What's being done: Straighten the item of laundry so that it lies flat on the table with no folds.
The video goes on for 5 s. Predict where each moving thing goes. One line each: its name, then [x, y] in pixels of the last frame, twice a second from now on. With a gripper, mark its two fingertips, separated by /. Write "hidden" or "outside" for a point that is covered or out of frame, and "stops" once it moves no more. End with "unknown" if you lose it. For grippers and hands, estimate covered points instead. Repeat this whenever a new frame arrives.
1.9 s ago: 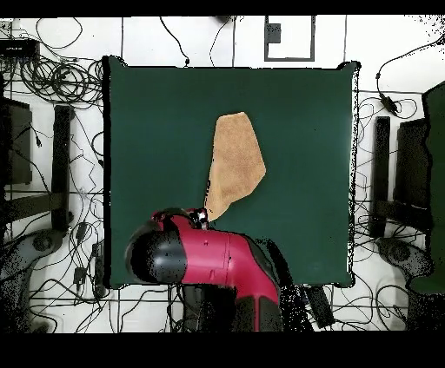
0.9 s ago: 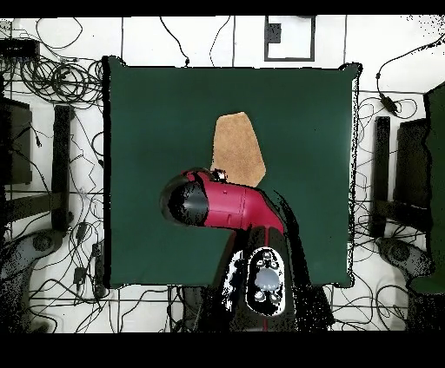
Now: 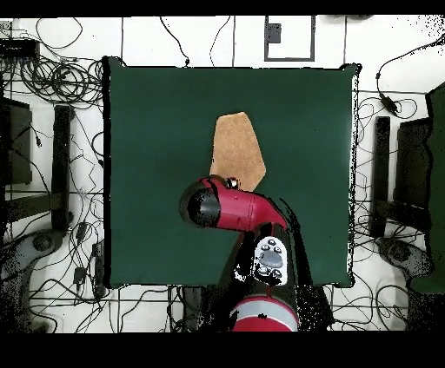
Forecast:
tan towel: [235, 162] [235, 162] [237, 166] [236, 167] [236, 167] [222, 176] [210, 184] [195, 194] [179, 202] [155, 200] [125, 190]
gripper: [220, 180]/[234, 180] [223, 182]/[236, 182] [226, 184]/[238, 184] [232, 183]/[232, 183] [230, 184]/[230, 184] [206, 190]/[206, 190] [198, 198]/[198, 198] [184, 206]/[184, 206] [169, 214]/[169, 214] [149, 207]/[149, 207] [114, 196]/[114, 196]

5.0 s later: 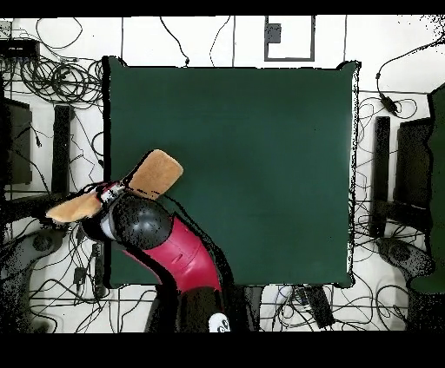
tan towel: [125, 190] [113, 194] [133, 202] [161, 208] [191, 208] [210, 207] [221, 204] stops
gripper: [114, 196]/[114, 196] [106, 196]/[106, 196] [140, 208]/[140, 208] [180, 215]/[180, 215] [227, 213]/[227, 213] [244, 207]/[244, 207] [253, 197]/[265, 199] [245, 193]/[258, 195] [246, 190]/[259, 192] [241, 196]/[255, 198] [239, 202]/[252, 204]

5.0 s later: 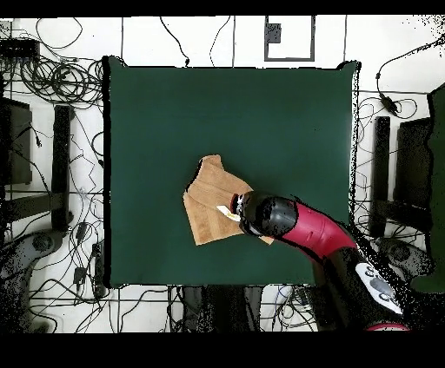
tan towel: [221, 204] [221, 204] [220, 204] [220, 204] [220, 204] [220, 204] [220, 204] [220, 204] [216, 203] [201, 203] [177, 204]
gripper: [239, 202]/[252, 204] [238, 205]/[251, 208] [229, 205]/[241, 208] [218, 211]/[230, 214] [209, 218]/[221, 220] [206, 214]/[217, 216] [216, 216]/[216, 216] [218, 217]/[218, 217] [217, 213]/[217, 213] [192, 219]/[192, 219] [168, 233]/[168, 233]

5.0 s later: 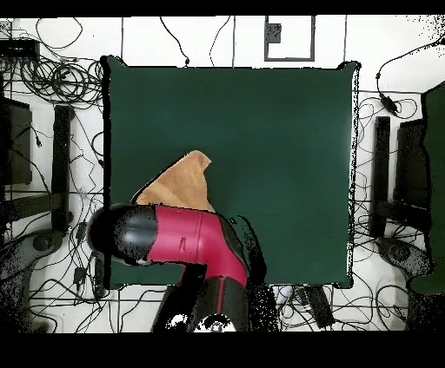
tan towel: [177, 204] [158, 210] [138, 221] [119, 224] [121, 215] [155, 196] [188, 186] [210, 189] [223, 192] [228, 194] [229, 194]
gripper: [168, 233]/[168, 233] [144, 243]/[144, 243] [120, 250]/[120, 250] [105, 253]/[105, 253] [110, 247]/[110, 247] [170, 202]/[170, 202] [218, 188]/[218, 188] [254, 201]/[254, 201] [280, 212]/[280, 212] [289, 205]/[289, 205] [282, 193]/[294, 197]

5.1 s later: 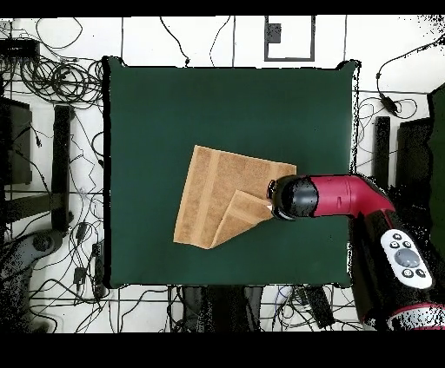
gripper: [281, 191]/[294, 195] [275, 183]/[289, 186] [258, 178]/[273, 181] [247, 186]/[261, 188] [246, 195]/[259, 196] [246, 197]/[259, 199] stops

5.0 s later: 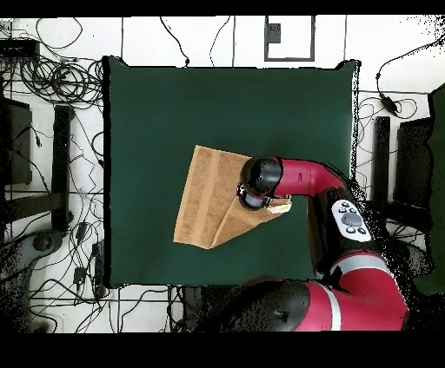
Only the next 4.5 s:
tan towel: [229, 194] [230, 196] [231, 197] [231, 197] [231, 197] [231, 197] [233, 199] [238, 203] [247, 209] [254, 214]
gripper: [249, 197]/[261, 202] [256, 205]/[268, 210] [255, 207]/[267, 212] [255, 207]/[267, 212] [255, 208]/[267, 213] [255, 211]/[267, 216] [259, 224]/[271, 228] [269, 233]/[281, 236] [278, 239]/[290, 242] [283, 242]/[295, 244]

